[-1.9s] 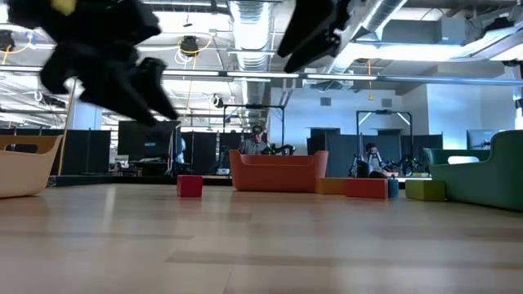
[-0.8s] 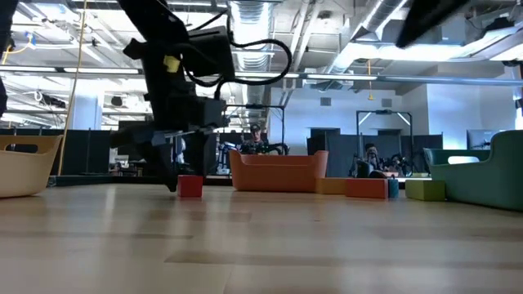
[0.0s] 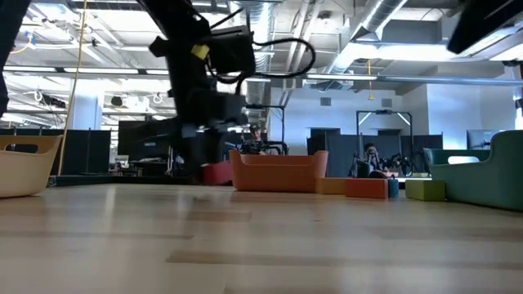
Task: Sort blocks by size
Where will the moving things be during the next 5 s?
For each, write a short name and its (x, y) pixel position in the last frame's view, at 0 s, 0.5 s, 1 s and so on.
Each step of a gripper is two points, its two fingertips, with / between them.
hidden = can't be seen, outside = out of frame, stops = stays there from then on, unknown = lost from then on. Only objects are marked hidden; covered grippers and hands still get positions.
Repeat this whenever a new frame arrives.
red block: (217, 173) (270, 122) (266, 140) (263, 155) hidden hidden hidden hidden hidden hidden hidden
red block: hidden hidden hidden hidden hidden hidden hidden (447, 121) (375, 79) (328, 98) (291, 115)
robot's left gripper: (212, 172)/(200, 176) (272, 120)/(265, 124) (266, 141)/(263, 143) (262, 154)/(259, 156) (261, 153)/(257, 156) (264, 146)/(260, 148) (270, 109)/(261, 104) (221, 102)/(198, 99) (167, 54)/(135, 42) (116, 79)/(70, 67) (112, 72)/(63, 57)
robot's right gripper: (479, 11)/(451, 51) outside outside outside outside outside outside (475, 134)/(446, 129) (351, 77)/(351, 70) (296, 98)/(302, 92) (284, 122)/(292, 121)

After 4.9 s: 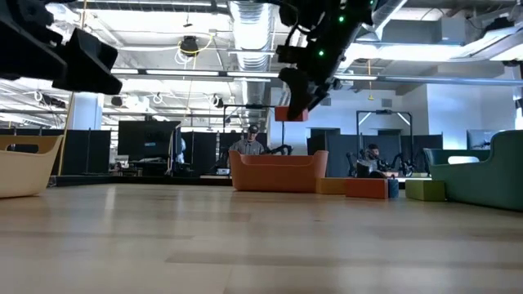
red block: (291, 114) (291, 123) (290, 145) (288, 156) (285, 166) stops
blue block: (391, 188) (391, 188) (391, 188) (391, 188) (391, 188) (391, 188) (391, 188) (392, 188) (388, 188) (348, 174) (300, 157)
red block: (366, 189) (366, 189) (366, 189) (366, 189) (366, 189) (366, 189) (366, 189) (366, 189) (363, 189) (358, 189) (353, 189)
robot's left gripper: (113, 69)/(64, 52) (112, 71)/(63, 55) (113, 67)/(64, 49) (111, 63)/(60, 44) (110, 64)/(60, 43) (110, 65)/(59, 46) (122, 69)/(77, 53) (125, 69)/(82, 53) (126, 63)/(83, 45) stops
robot's right gripper: (287, 120)/(295, 118) (281, 123)/(289, 123) (285, 148)/(293, 149) (281, 155)/(290, 156) (277, 152)/(288, 154) (318, 109)/(328, 113) (370, 166)/(381, 164) (367, 183)/(380, 183) (367, 200)/(378, 199) (338, 163)/(346, 165) (279, 135)/(288, 138)

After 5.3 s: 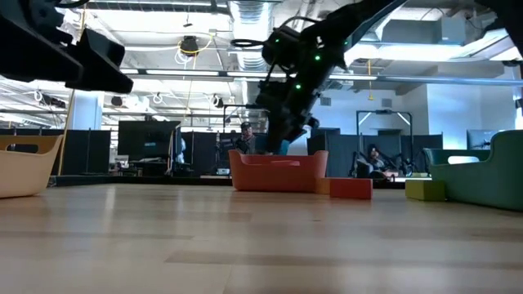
blue block: (271, 146) (271, 155) (271, 162) hidden hidden hidden hidden hidden hidden hidden hidden
robot's left gripper: (125, 69)/(81, 56) (115, 98)/(70, 95) (114, 102)/(69, 100) (114, 102)/(69, 100) (114, 101)/(69, 99) (114, 101)/(69, 99) (114, 101)/(69, 99) (114, 101)/(69, 99) (114, 101)/(69, 99) (114, 102)/(69, 100) (122, 79)/(76, 75)
robot's right gripper: (264, 151)/(273, 153) (260, 156)/(270, 158) (256, 147)/(268, 149) (279, 114)/(289, 118) (324, 117)/(330, 120) (355, 126)/(357, 127) (337, 123)/(341, 125) (343, 120)/(346, 123) (346, 121)/(349, 123) (316, 114)/(323, 119) (357, 132)/(363, 130)

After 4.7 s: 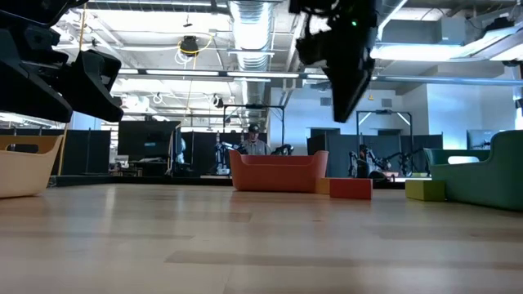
yellow-green block: (425, 190) (425, 190) (425, 190) (426, 191) (430, 191) (434, 191) stops
robot's left gripper: (114, 102)/(69, 100) (125, 70)/(79, 62) (121, 74)/(73, 66) (121, 78)/(74, 72) (120, 82)/(73, 78) (123, 87)/(79, 84) (177, 92)/(159, 98) (236, 82)/(228, 82) (320, 117)/(319, 121) (364, 156)/(364, 163) (348, 172)/(344, 176)
robot's right gripper: (333, 122)/(340, 123) (383, 147)/(386, 141) (406, 168)/(413, 163) (405, 179)/(423, 181) (413, 181)/(433, 182) (375, 173)/(395, 186) (371, 152)/(386, 166) (439, 139)/(442, 151) outside outside outside

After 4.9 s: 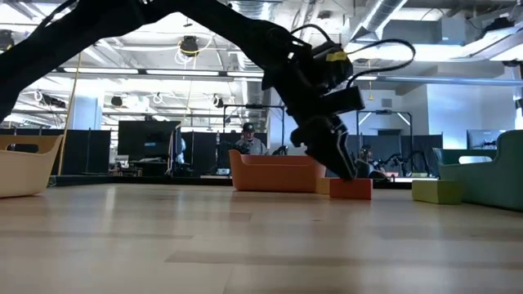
red block: (351, 189) (354, 189) (353, 186) (317, 156) (266, 142) (251, 160) hidden hidden hidden hidden hidden
red-orange basket: (279, 172) (282, 172) (286, 172) (287, 172) (287, 172) (279, 172) (267, 172) (259, 171) stops
robot's left gripper: (352, 167)/(348, 170) (348, 179)/(344, 183) (353, 180)/(349, 183) (333, 131)/(328, 134) (260, 131)/(257, 132) (245, 156)/(242, 155) (234, 158)/(230, 159) (233, 149)/(231, 150) (296, 112)/(294, 111) (340, 101)/(345, 101) (339, 143)/(344, 146)

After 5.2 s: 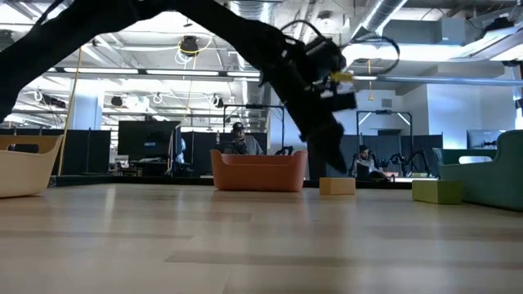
light orange block: (337, 186) (335, 186) (340, 186) (346, 186) (345, 164) (300, 112) (256, 110) (245, 141) (237, 164) stops
robot's left gripper: (336, 158)/(340, 163) (326, 175)/(330, 180) (331, 175)/(335, 179) (333, 175)/(335, 178) (332, 155)/(333, 157) (292, 103)/(292, 104) (242, 90)/(241, 89) (234, 132)/(233, 131) (232, 149)/(232, 149) (246, 128)/(245, 127) (310, 91)/(301, 88)

